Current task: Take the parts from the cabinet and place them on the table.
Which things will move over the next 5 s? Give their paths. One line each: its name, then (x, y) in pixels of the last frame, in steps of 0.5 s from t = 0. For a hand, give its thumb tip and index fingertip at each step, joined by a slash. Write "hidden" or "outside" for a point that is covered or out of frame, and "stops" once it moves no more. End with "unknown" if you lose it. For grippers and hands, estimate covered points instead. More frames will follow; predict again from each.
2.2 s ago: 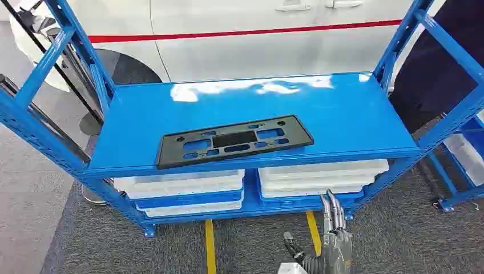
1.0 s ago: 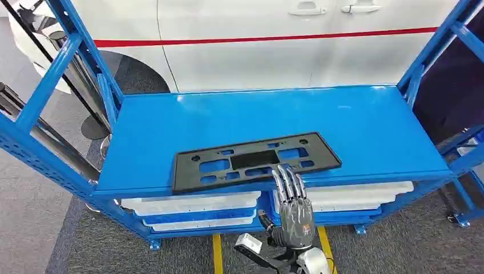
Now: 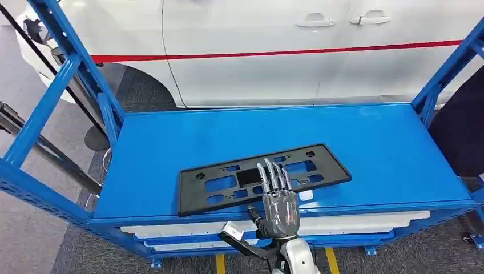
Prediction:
black plastic license plate holder: (262, 178) (263, 177) (264, 175) (262, 173) (254, 166) (252, 167) (229, 176) (272, 193) (315, 211) (332, 227) (311, 234)
right robot hand: (250, 207)/(259, 164) (258, 200)/(265, 159) (266, 194)/(271, 153) (273, 187)/(276, 150) (276, 176)/(278, 157) (279, 175)/(279, 156) (273, 179)/(264, 157) (283, 202)/(274, 175) (293, 225)/(285, 192) (297, 237)/(292, 201) (289, 235)/(287, 200)

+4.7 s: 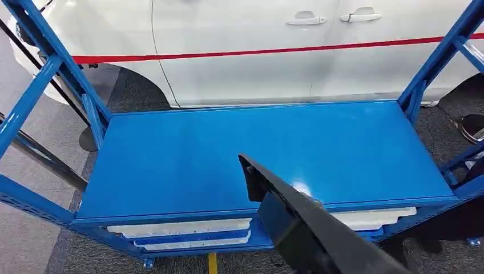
black plastic license plate holder: (324, 233) (302, 235) (302, 233) (302, 237) (317, 241) (336, 242) (352, 242) (377, 239) (391, 235) (393, 235) (397, 235)
right robot hand: (295, 235)/(293, 198) (286, 235)/(283, 201) (289, 235)/(285, 201) (291, 240)/(288, 207) (302, 249)/(298, 217) outside outside outside outside outside outside

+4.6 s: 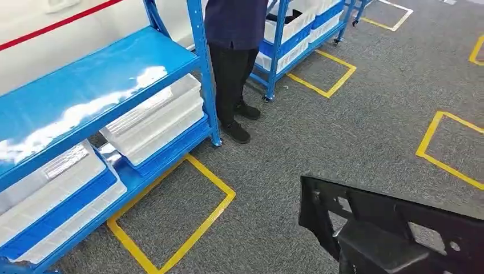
black plastic license plate holder: (393, 235) (398, 235) (402, 235) (405, 235) (405, 236) (406, 236) (405, 237) (401, 237) (398, 238) (358, 231) (325, 219)
right robot hand: outside outside outside outside outside outside outside outside (367, 271)/(374, 246) (352, 270)/(359, 245) (341, 261)/(348, 236)

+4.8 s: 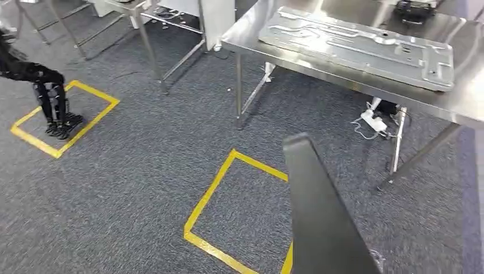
black plastic license plate holder: (329, 226) (319, 210) (309, 194) (299, 178) (316, 175) (366, 174) (385, 173) (389, 165) (393, 162) (392, 166) (384, 169)
right robot hand: (340, 269)/(348, 244) (343, 249)/(347, 225) (345, 228)/(346, 206) (348, 208)/(346, 187) (359, 203)/(361, 183) (395, 200)/(399, 177) (412, 199)/(418, 175) (415, 193)/(422, 169) (420, 190)/(427, 166) (425, 195)/(438, 165) (427, 202)/(449, 161)

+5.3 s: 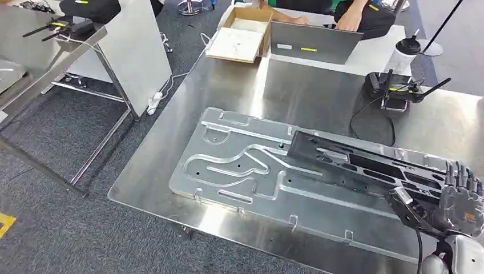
black plastic license plate holder: (380, 167) (372, 155) (364, 144) (355, 131) (346, 114) (346, 97) (334, 81) (331, 71) (320, 58) (336, 50) (372, 53)
right robot hand: (426, 203)/(448, 162) (423, 203)/(447, 163) (419, 204)/(446, 164) (408, 202)/(434, 160) (383, 197)/(408, 151) (334, 201)/(339, 157) (304, 232)/(318, 185) (309, 265)/(326, 209) outside outside outside

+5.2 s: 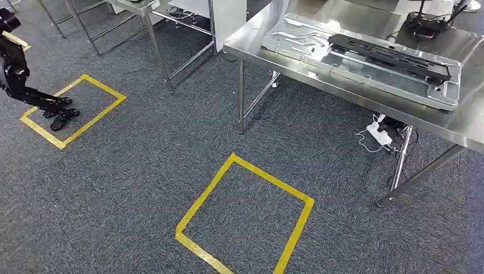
black plastic license plate holder: (389, 58) (439, 73) (475, 89) hidden hidden hidden hidden hidden hidden hidden hidden

